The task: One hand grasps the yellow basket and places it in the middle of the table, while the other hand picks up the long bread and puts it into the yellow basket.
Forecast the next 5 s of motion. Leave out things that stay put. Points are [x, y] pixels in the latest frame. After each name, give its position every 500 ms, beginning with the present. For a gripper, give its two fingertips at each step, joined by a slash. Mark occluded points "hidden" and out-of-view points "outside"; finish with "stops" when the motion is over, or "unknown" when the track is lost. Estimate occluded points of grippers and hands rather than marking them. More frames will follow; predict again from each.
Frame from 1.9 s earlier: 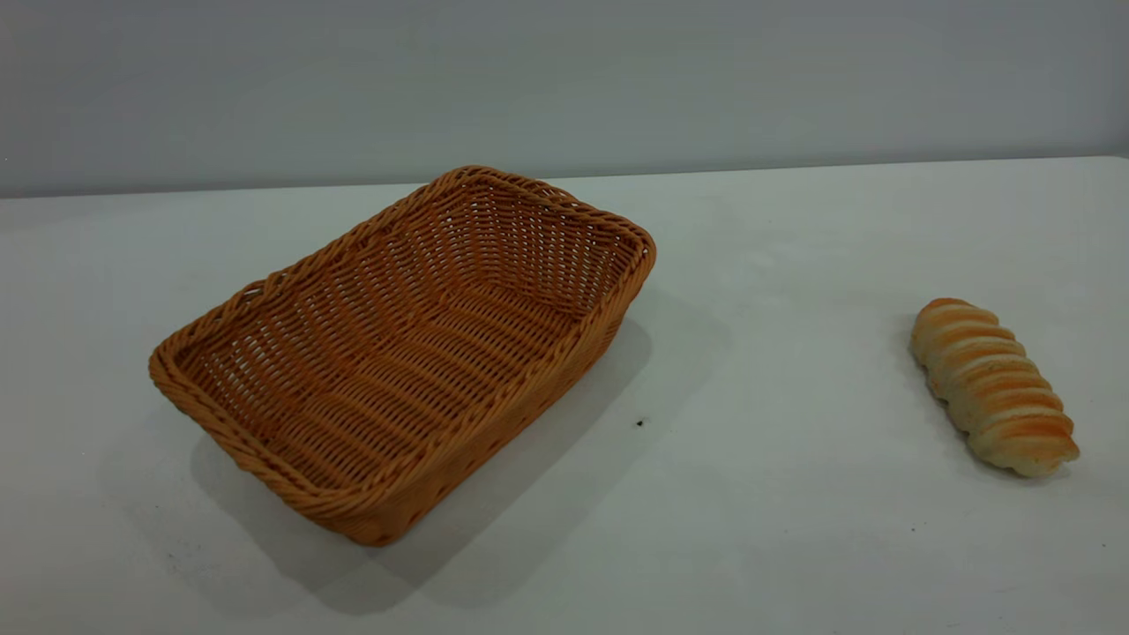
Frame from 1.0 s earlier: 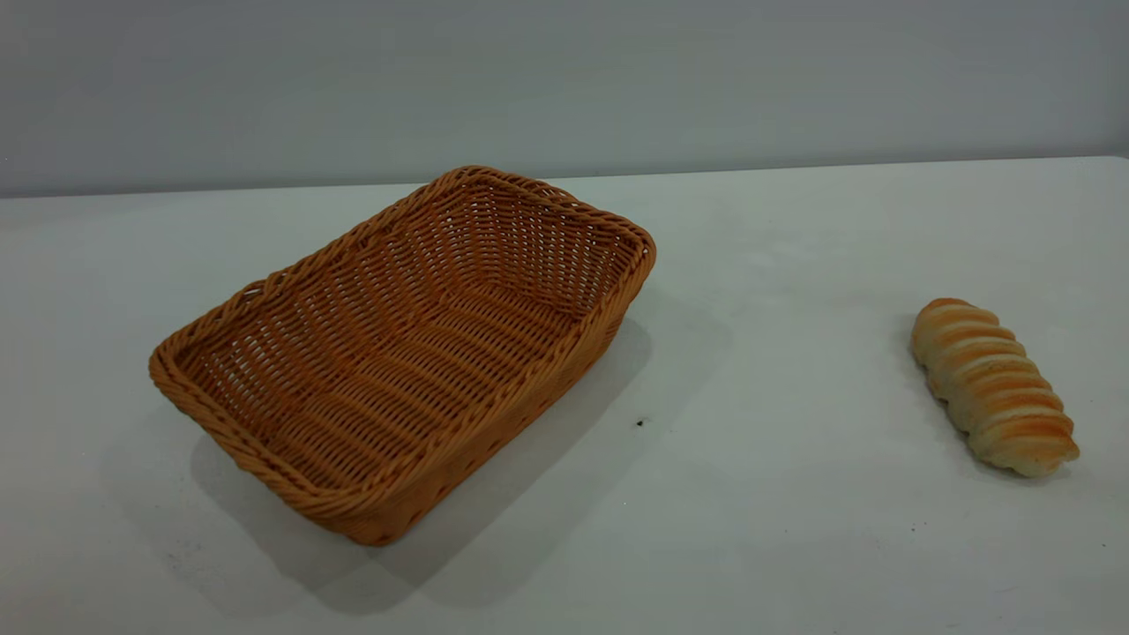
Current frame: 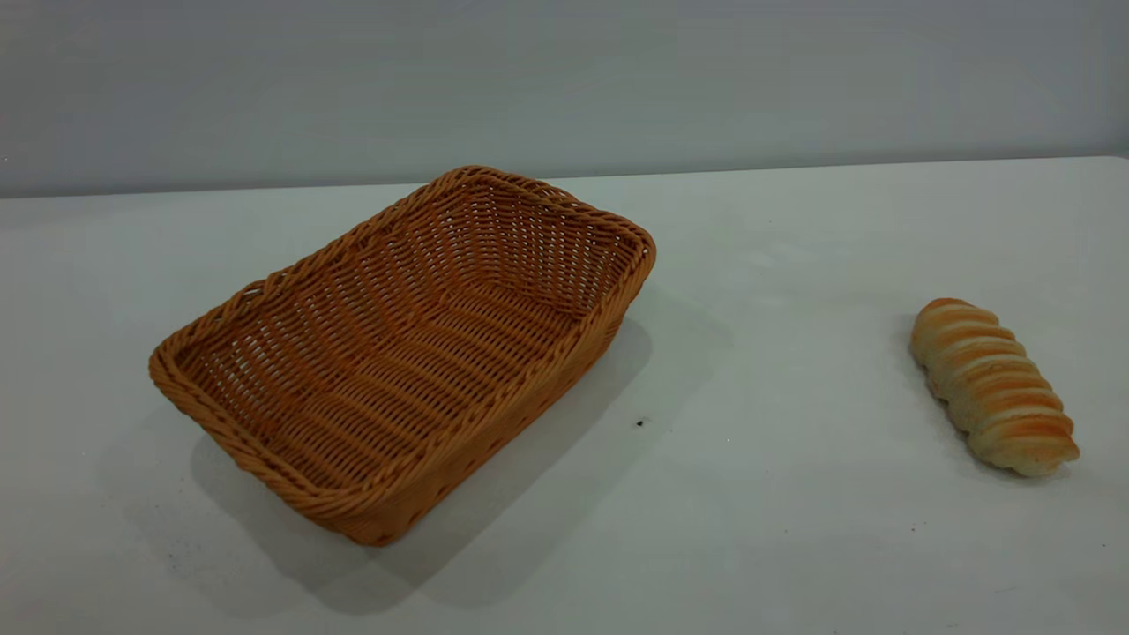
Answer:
yellow-brown wicker basket: [404, 353] [404, 353] [404, 353] [404, 353] [404, 353] [404, 353] [404, 353] [412, 351] [468, 388] [509, 386] [539, 389]
robot's left gripper: outside outside outside outside outside/[80, 313] [100, 410]/[192, 379] [158, 436]/[241, 409] [197, 446]/[272, 421] [239, 424]/[256, 418] [266, 328]/[282, 324] [333, 367]/[348, 364]

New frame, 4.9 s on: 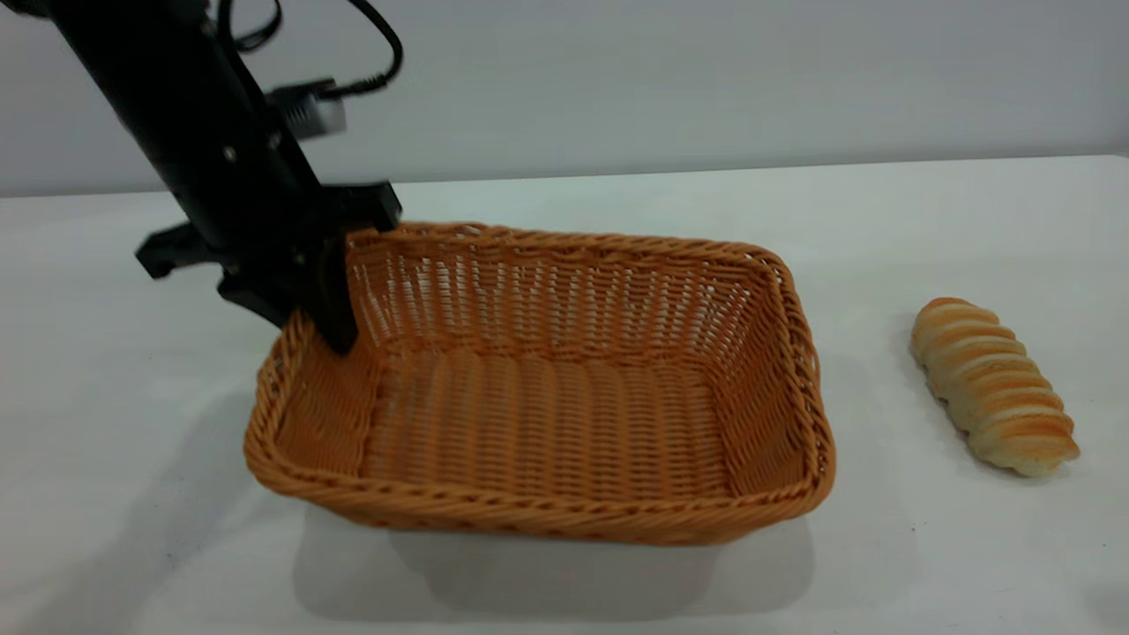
yellow-brown wicker basket: [540, 385] [535, 401] [523, 410] [513, 409] stops
long ridged bread: [993, 386] [993, 386] [993, 386] [993, 386] [993, 386] [993, 386] [993, 387] [995, 391] [1017, 333] [960, 214] [749, 228]
robot's left gripper: [329, 345]/[344, 343] [312, 392]/[347, 389] [247, 340]/[322, 349] [215, 213]/[293, 220] [178, 120]/[263, 123] [170, 115]/[259, 112] [169, 121]/[257, 119] [170, 121]/[257, 119] [170, 120]/[257, 118] [171, 119]/[259, 117] [144, 76]/[235, 74]
robot's right gripper: outside outside outside [1086, 240]/outside [1008, 314]/[1094, 296] [968, 344]/[1046, 328] [954, 377]/[1028, 361] [983, 385]/[1002, 381] [1022, 360]/[1031, 357] [992, 185]/[1000, 183] [720, 215]/[727, 212]

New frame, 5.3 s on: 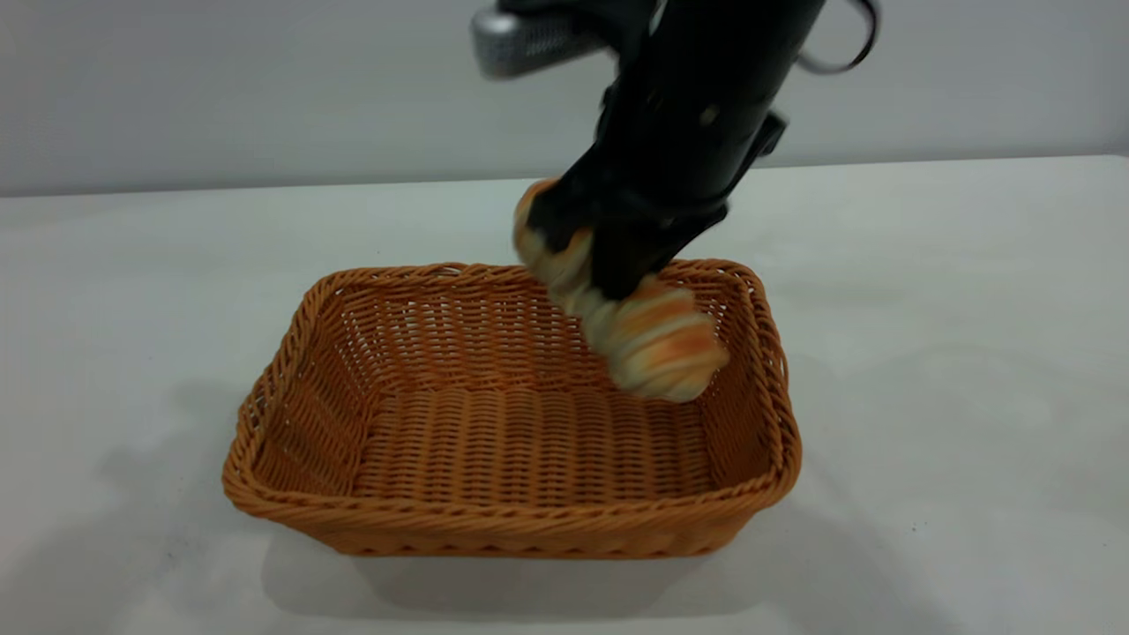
long ridged bread: [619, 293] [595, 414] [603, 433] stops
robot's right gripper: [617, 280]/[624, 276] [588, 344]/[635, 317] [597, 297]/[647, 260] [747, 110]/[801, 71] outside outside outside outside outside outside outside

